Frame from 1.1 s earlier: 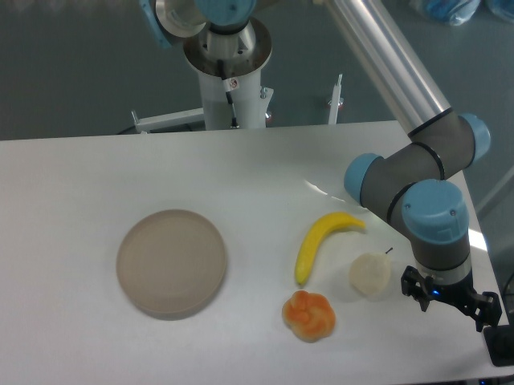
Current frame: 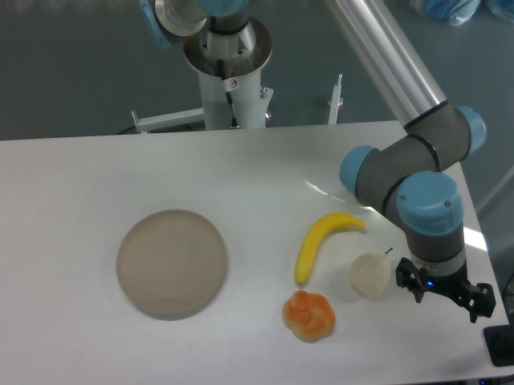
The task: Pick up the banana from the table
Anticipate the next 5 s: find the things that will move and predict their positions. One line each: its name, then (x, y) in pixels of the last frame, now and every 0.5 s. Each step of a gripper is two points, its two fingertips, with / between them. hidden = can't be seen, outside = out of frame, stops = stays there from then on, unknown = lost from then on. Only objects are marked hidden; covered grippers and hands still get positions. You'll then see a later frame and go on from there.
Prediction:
yellow banana: (322, 238) (322, 238) (322, 238) (322, 238) (322, 238) (322, 238) (325, 237) (340, 232) (354, 227) (394, 209) (407, 213)
gripper: (474, 318)/(423, 300) (443, 276)/(394, 260) (380, 234)/(338, 221) (343, 234)/(305, 218) (330, 239)/(293, 223) (331, 244)/(295, 227) (324, 242)/(302, 232) (327, 241)/(313, 234) (348, 232)/(333, 226) (395, 211)/(378, 204) (408, 218)/(390, 211)

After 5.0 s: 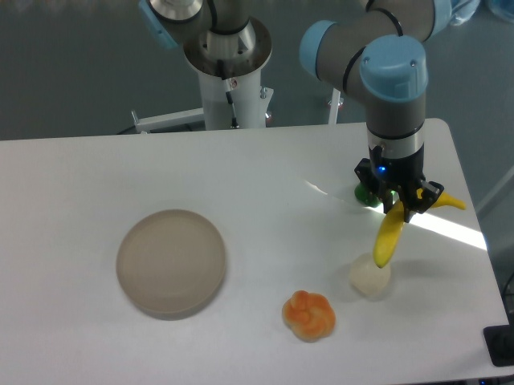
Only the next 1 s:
yellow banana: (407, 213) (401, 227) (399, 229)
gripper: (408, 218)/(390, 211) (402, 234)/(383, 225) (401, 234)/(382, 226)

